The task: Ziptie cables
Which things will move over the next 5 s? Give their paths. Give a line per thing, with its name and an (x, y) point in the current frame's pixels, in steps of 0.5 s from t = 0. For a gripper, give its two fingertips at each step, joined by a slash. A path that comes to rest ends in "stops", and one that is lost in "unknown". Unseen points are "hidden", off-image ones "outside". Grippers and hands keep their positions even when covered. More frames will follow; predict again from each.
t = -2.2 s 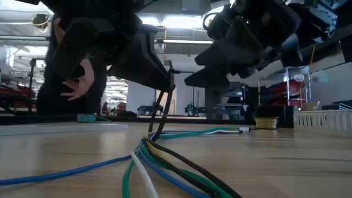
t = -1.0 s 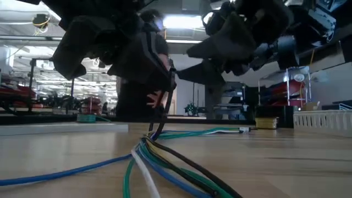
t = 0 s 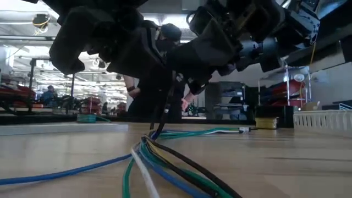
multicolored cable bundle: (161, 153) (161, 155) (155, 145) (137, 123) (122, 120) (131, 119) (130, 124) (124, 138) (118, 152) (120, 153) (125, 151)
black zip tie: (164, 102) (166, 96) (170, 76) (179, 63) (180, 65) (167, 82) (149, 101) (149, 111) (150, 122) (153, 110) (157, 92)
left gripper: (172, 86)/(176, 81) (171, 90)/(175, 85) (166, 102)/(171, 96) (157, 109)/(162, 103) (158, 111)/(164, 105) (163, 110)/(169, 103) (151, 104)/(160, 97) (156, 111)/(167, 105) (162, 119)/(175, 113) (164, 109)/(176, 103) (166, 94)/(175, 88)
right gripper: (166, 57)/(170, 65) (164, 62)/(167, 67) (178, 38)/(180, 42) (202, 24)/(204, 27) (211, 22)/(214, 26) (207, 45)/(211, 48) (198, 66)/(202, 67) (198, 89)/(194, 87) (198, 112)/(187, 107) (182, 110)/(172, 104) (162, 102)/(156, 96)

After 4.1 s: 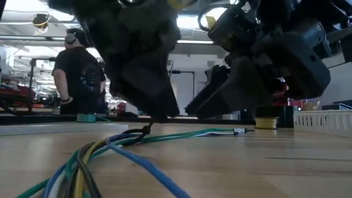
multicolored cable bundle: (117, 155) (121, 153) (126, 151) (129, 150) (127, 153) (125, 155) (123, 157) (123, 157) (122, 157) (118, 157) (114, 156)
black zip tie: (150, 124) (154, 107) (158, 89) (160, 75) (157, 75) (153, 75) (150, 75) (150, 75) (146, 74) (141, 75) (137, 76)
left gripper: (163, 120)/(177, 115) (165, 106)/(176, 100) (166, 91)/(175, 85) (166, 78)/(173, 72) (160, 78)/(166, 72) (154, 77)/(158, 71) (148, 84)/(152, 78) (145, 112)/(150, 107) (146, 99)/(152, 93) (152, 56)/(157, 52) (155, 22)/(159, 18)
right gripper: (198, 117)/(185, 111) (178, 109)/(169, 102) (158, 101)/(153, 94) (140, 97)/(138, 91) (134, 111)/(132, 104) (128, 125)/(126, 118) (123, 136)/(121, 129) (123, 136)/(121, 129) (123, 135)/(120, 128) (116, 134)/(114, 128) (112, 134)/(109, 129)

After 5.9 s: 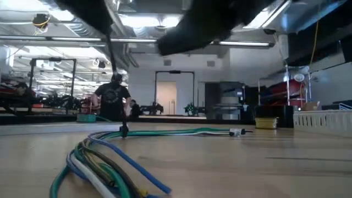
black zip tie: (116, 82) (125, 75) (150, 78) (176, 80) (198, 82) (205, 84) (209, 79) (212, 80) stops
white slotted cable duct: (333, 123) (333, 123) (328, 123) (323, 123) (312, 113) (281, 67) (238, 100) (228, 117) (226, 120) stops
left gripper: (106, 35)/(112, 30) (116, 32)/(122, 28) (108, 40)/(114, 36) (100, 48)/(105, 44) (93, 54)/(98, 50) (93, 54)/(98, 50) (94, 54)/(99, 50) (95, 53)/(100, 49) (75, 47)/(80, 43) (59, 43)/(65, 40) (45, 41)/(52, 38)
right gripper: (161, 54)/(157, 43) (228, 43)/(227, 40) (272, 74)/(271, 70) (317, 104)/(316, 100) (338, 119)/(339, 113) (267, 68)/(273, 62) (217, 101)/(223, 97) (211, 117)/(216, 112) (175, 82)/(184, 80) (152, 102)/(153, 100) (135, 139)/(124, 135)

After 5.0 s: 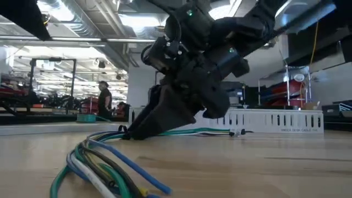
multicolored cable bundle: (114, 156) (109, 151) (149, 121) (185, 98) (193, 102) (192, 112) (193, 106) (201, 90) (196, 103) (192, 110) (191, 111)
black zip tie: (212, 80) (211, 81) (210, 109) (207, 124) (203, 109) (205, 96) (209, 88) (215, 73) (217, 88) (224, 90) (232, 85)
white slotted cable duct: (226, 120) (226, 120) (226, 120) (226, 120) (226, 120) (225, 120) (224, 115) (227, 101) (229, 113) (232, 121) (232, 121)
left gripper: (45, 41)/(52, 38) (57, 40)/(63, 36) (92, 47)/(103, 39) (127, 57)/(141, 49) (144, 61)/(157, 58) (148, 60)/(160, 56) (149, 61)/(161, 55) (147, 62)/(159, 56) stops
right gripper: (135, 139)/(124, 135) (133, 137)/(128, 134) (161, 106)/(158, 103) (188, 83)/(186, 80) (201, 93)/(199, 91) (211, 113)/(207, 111) (216, 111)/(210, 109) (223, 97)/(217, 93) (212, 108)/(206, 104) (227, 112)/(222, 109) (261, 110)/(257, 108)

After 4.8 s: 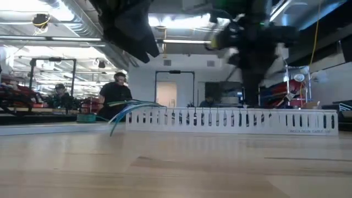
multicolored cable bundle: (191, 111) (191, 111) (194, 111) (197, 112) (198, 112) (200, 113) (200, 114) (200, 114) (198, 113) (197, 112) (197, 115)
black zip tie: (228, 83) (238, 88) (242, 90) (245, 91) (243, 89) (245, 94) (249, 102) (249, 102) (250, 102) (250, 102) (252, 100)
white slotted cable duct: (232, 121) (232, 121) (227, 121) (221, 120) stops
left gripper: (147, 63)/(157, 56) (147, 63)/(157, 56) (147, 63)/(157, 56) (147, 63)/(157, 56) (147, 63)/(157, 56) (147, 62)/(157, 56) (148, 62)/(158, 55) (151, 107)/(163, 102) (147, 102)/(158, 102) (147, 95)/(153, 94) (142, 92)/(147, 91)
right gripper: (252, 110)/(248, 108) (274, 109)/(270, 107) (281, 108)/(277, 105) (285, 106)/(280, 104) (289, 103)/(283, 101) (273, 117)/(267, 115) (296, 100)/(288, 95) (276, 91)/(272, 88) (267, 84)/(262, 81) (264, 82)/(260, 79) (264, 82)/(260, 79)

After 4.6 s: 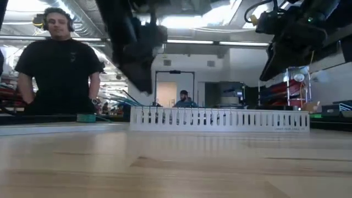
multicolored cable bundle: (197, 112) (197, 116) (197, 120) stops
black zip tie: (250, 102) (253, 100) (256, 97) (259, 95) (262, 94) (264, 93) stops
white slotted cable duct: (220, 120) (220, 120) (220, 120) (224, 120) (230, 121) (234, 121) stops
left gripper: (147, 95)/(152, 93) (141, 91)/(146, 90) (135, 88)/(139, 87) (141, 86)/(146, 86) (149, 85)/(156, 84) (143, 81)/(150, 79) (83, 78)/(89, 74) (54, 108)/(60, 107) (50, 116)/(57, 115) (48, 123)/(55, 122) (47, 129)/(55, 128)
right gripper: (264, 81)/(260, 79) (264, 82)/(260, 79) (265, 82)/(260, 80) (263, 94)/(257, 91) (260, 108)/(254, 105) (256, 112)/(248, 109) (245, 87)/(241, 85) (251, 109)/(246, 106) (250, 111)/(245, 108) stops

